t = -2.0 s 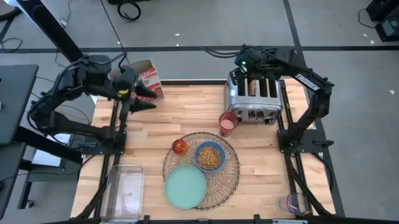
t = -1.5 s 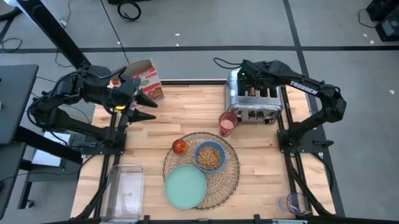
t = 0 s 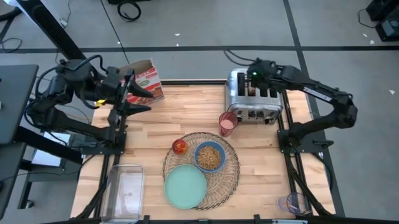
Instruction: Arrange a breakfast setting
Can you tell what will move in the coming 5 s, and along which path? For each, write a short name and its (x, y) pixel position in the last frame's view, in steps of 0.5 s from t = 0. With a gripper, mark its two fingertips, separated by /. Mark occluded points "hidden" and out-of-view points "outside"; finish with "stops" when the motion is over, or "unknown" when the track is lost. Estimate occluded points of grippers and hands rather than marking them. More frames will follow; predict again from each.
slice of toast: (251, 88) (225, 125) (200, 161) (193, 173) (191, 180) (190, 186) stops
robot's left gripper: (155, 97)/(151, 109) (153, 97)/(150, 109) (153, 101)/(149, 111) (153, 102)/(152, 110) (153, 102)/(152, 110) (153, 100)/(152, 108) (153, 100)/(153, 108) (153, 97)/(153, 105) (157, 98)/(157, 107) (160, 105)/(160, 115) (162, 107)/(162, 116)
robot's right gripper: (253, 80)/(253, 80) (227, 73)/(227, 72) (203, 151)/(203, 150) (195, 189)/(194, 189) (193, 191)/(193, 190) (191, 192)/(188, 189) (189, 198)/(184, 192) (198, 196)/(194, 187) (256, 213)/(252, 203) outside outside/(307, 219)

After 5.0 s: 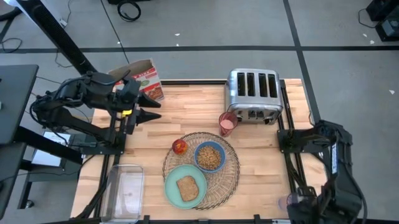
spoon with orange handle: hidden (297, 208) (297, 208) (297, 206) hidden hidden hidden hidden (256, 177) (237, 153) (211, 129)
robot's left gripper: (162, 107)/(162, 116) (162, 107)/(162, 116) (162, 107)/(162, 116) (162, 107)/(162, 116) (162, 107)/(162, 116) (162, 107)/(162, 116) (162, 107)/(162, 117) (167, 108)/(166, 118) (177, 133)/(174, 145) (194, 144)/(196, 157) (209, 122)/(212, 133)
robot's right gripper: outside/(307, 219) (310, 222)/(307, 212) (311, 221)/(307, 212) (309, 214)/(308, 210) (312, 212)/(311, 210) (321, 213)/(320, 212) (330, 216)/(330, 216) (319, 210)/(319, 210) (273, 189)/(273, 188) (235, 156)/(235, 156) (214, 127)/(214, 127)

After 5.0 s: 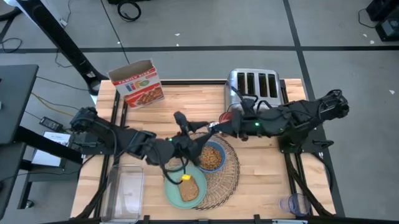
spoon with orange handle: (211, 129) (197, 113) (194, 103) (191, 101) (193, 108) (200, 119) (208, 130) (207, 128) (219, 144) (229, 165) (232, 163)
robot's left gripper: (209, 122)/(212, 133) (202, 102)/(205, 109) (200, 101)/(202, 104) (200, 99)/(200, 99) (184, 97)/(184, 97) (196, 113)/(196, 114) (199, 108)/(199, 109) (199, 107)/(200, 109) (171, 116)/(172, 130) (166, 129)/(165, 141) (165, 131)/(165, 142)
robot's right gripper: (214, 127)/(214, 127) (201, 113)/(201, 113) (201, 102)/(201, 102) (201, 98)/(202, 99) (214, 113)/(217, 104) (209, 150)/(210, 140) (206, 152)/(208, 144) (207, 148)/(207, 148) (223, 168)/(223, 167) (233, 189)/(233, 189) (233, 183)/(233, 183)

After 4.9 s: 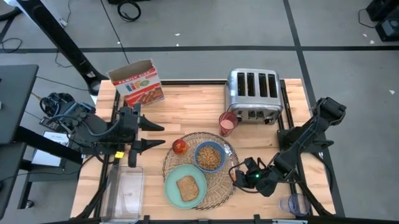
robot's left gripper: (166, 130)/(165, 141) (165, 132)/(164, 143) (165, 130)/(165, 142) (165, 130)/(165, 142) (165, 130)/(165, 142) (165, 130)/(165, 142) (165, 131)/(165, 142) (166, 130)/(165, 141) (167, 126)/(167, 137) (168, 123)/(168, 133) (169, 119)/(169, 129)
robot's right gripper: (233, 184)/(233, 184) (237, 181)/(237, 181) (235, 181)/(235, 181) (235, 182)/(235, 182) (234, 182)/(235, 183) (236, 184)/(239, 185) (232, 179)/(233, 175) (233, 182)/(232, 177) (236, 182)/(234, 177) (234, 182)/(232, 178) (223, 182)/(222, 177)

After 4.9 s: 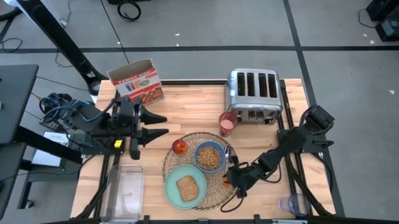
robot's left gripper: (168, 120)/(169, 131) (169, 117)/(170, 127) (169, 118)/(170, 129) (179, 122)/(179, 124) (168, 107)/(168, 107) (162, 114)/(163, 115) (151, 117)/(151, 119) (154, 123)/(154, 124) (156, 126)/(156, 127) stops
robot's right gripper: (224, 181)/(223, 177) (224, 184)/(223, 180) (224, 186)/(222, 182) (222, 164)/(222, 164) (225, 129)/(225, 129) (232, 120)/(232, 118) (249, 118)/(249, 117) (253, 121)/(252, 120) (250, 123)/(250, 121) stops

